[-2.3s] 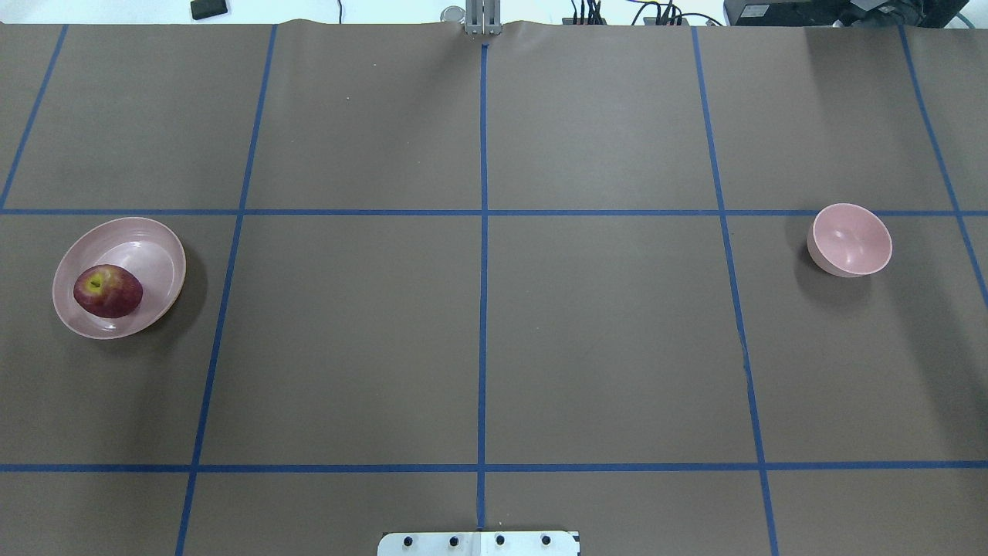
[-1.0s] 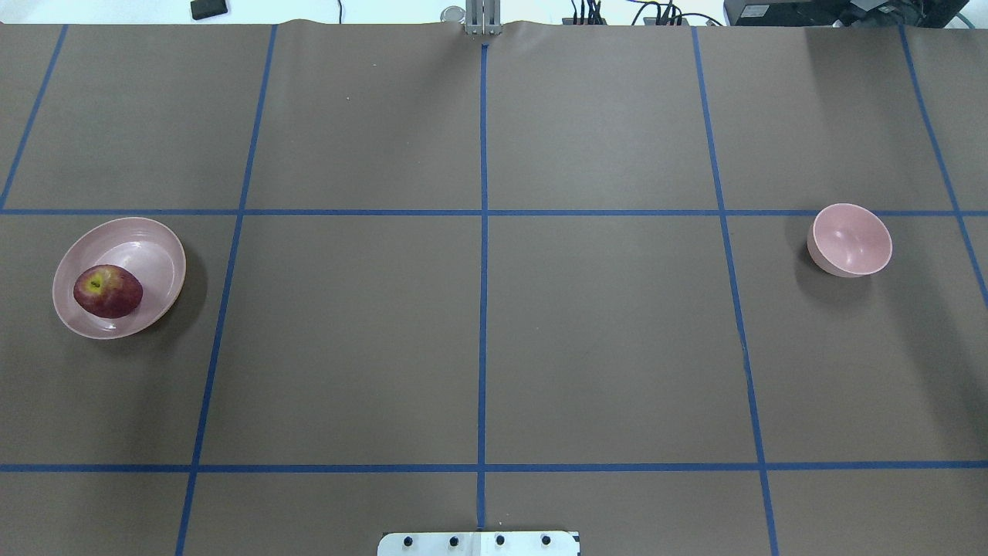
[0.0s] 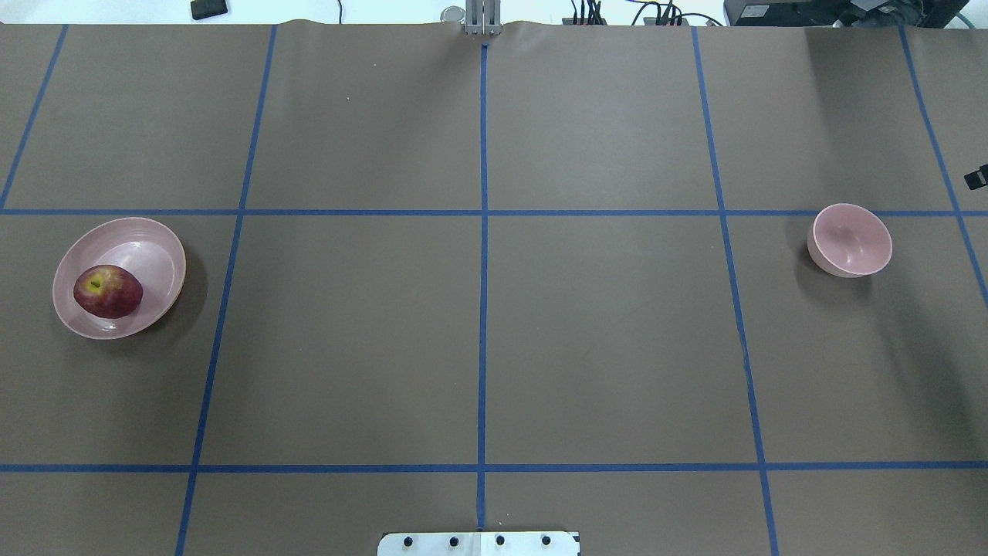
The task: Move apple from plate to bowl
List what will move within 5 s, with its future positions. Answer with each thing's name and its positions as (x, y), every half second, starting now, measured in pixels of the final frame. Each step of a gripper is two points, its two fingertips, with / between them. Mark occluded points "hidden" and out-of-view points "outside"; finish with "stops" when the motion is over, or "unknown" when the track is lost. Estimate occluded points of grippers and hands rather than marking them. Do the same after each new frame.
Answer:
small pink bowl: (849, 241) (849, 241) (849, 241) (835, 233) (803, 215) (772, 198) (738, 169) (705, 153) (676, 156) (647, 161) (607, 174)
robot's left gripper: outside outside outside outside outside (21, 211)/(83, 207) (56, 246)/(118, 243) (67, 264)/(129, 263) (70, 278)/(131, 278) (80, 291)/(137, 291) (82, 290)/(134, 289)
robot's right gripper: (969, 182)/outside (906, 195)/(952, 180) (871, 235)/(914, 222) (860, 246)/(889, 238) (838, 230)/(840, 230) (801, 201)/(803, 201) (767, 174)/(769, 174) (736, 162)/(738, 163) (702, 167)/(704, 168) (675, 171)/(677, 171) (647, 181)/(649, 182)

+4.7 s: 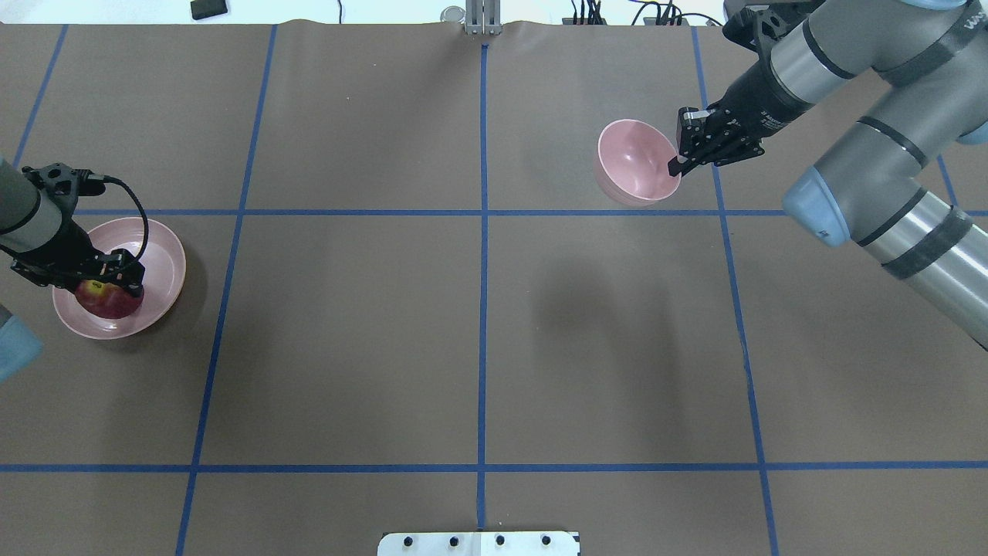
red apple: (108, 290) (111, 282) (149, 247) (170, 238) (190, 228) (268, 220) (376, 205) (454, 198) (475, 220) (480, 231) (480, 233)
small pink bowl: (638, 162) (590, 181) (529, 205) (495, 203) (480, 223) stops
robot's left gripper: (83, 292)/(137, 292) (82, 283)/(136, 281) (123, 247)/(179, 245) (147, 238)/(202, 235) (166, 228)/(221, 224) (231, 223)/(286, 214) (352, 213)/(406, 199) (431, 202)/(481, 189) (454, 225)/(501, 215) (455, 236)/(501, 225) (453, 232)/(507, 219)
robot's right gripper: (671, 172)/(673, 173) (627, 191)/(629, 192) (566, 208)/(568, 209) (532, 203)/(534, 203) (518, 223)/(521, 223) (505, 216)/(536, 217) (546, 171)/(601, 178) (646, 170)/(702, 172) (706, 173)/(762, 172) (721, 164)/(777, 164) (749, 155)/(807, 157)

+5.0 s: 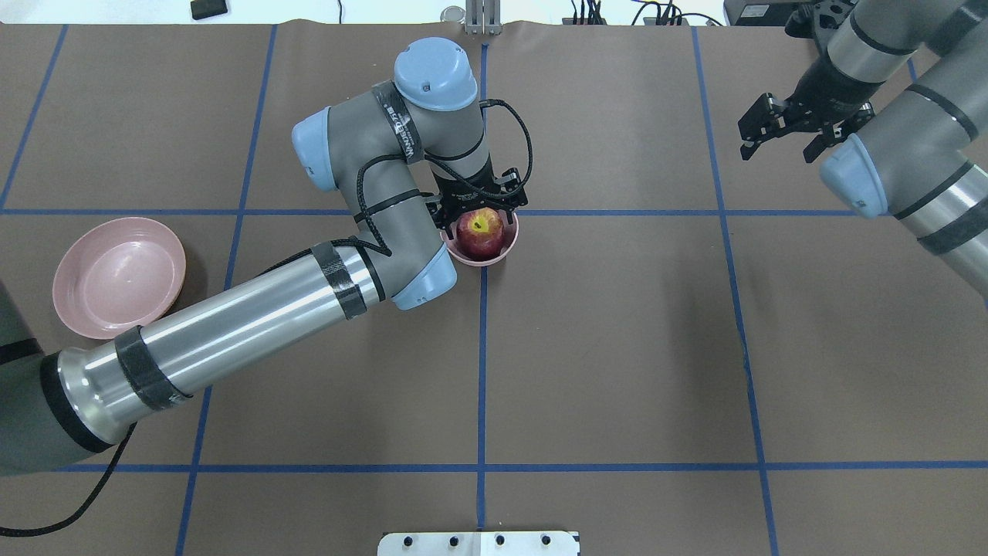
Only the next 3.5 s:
robot's left gripper: (453, 233)/(506, 219) (432, 209)/(487, 195) (275, 164)/(335, 161) (26, 141)/(91, 149) outside outside outside outside
robot's right gripper: (745, 156)/(803, 158) (795, 147)/(856, 149) (903, 168)/(963, 162) (955, 184)/outside outside outside outside outside

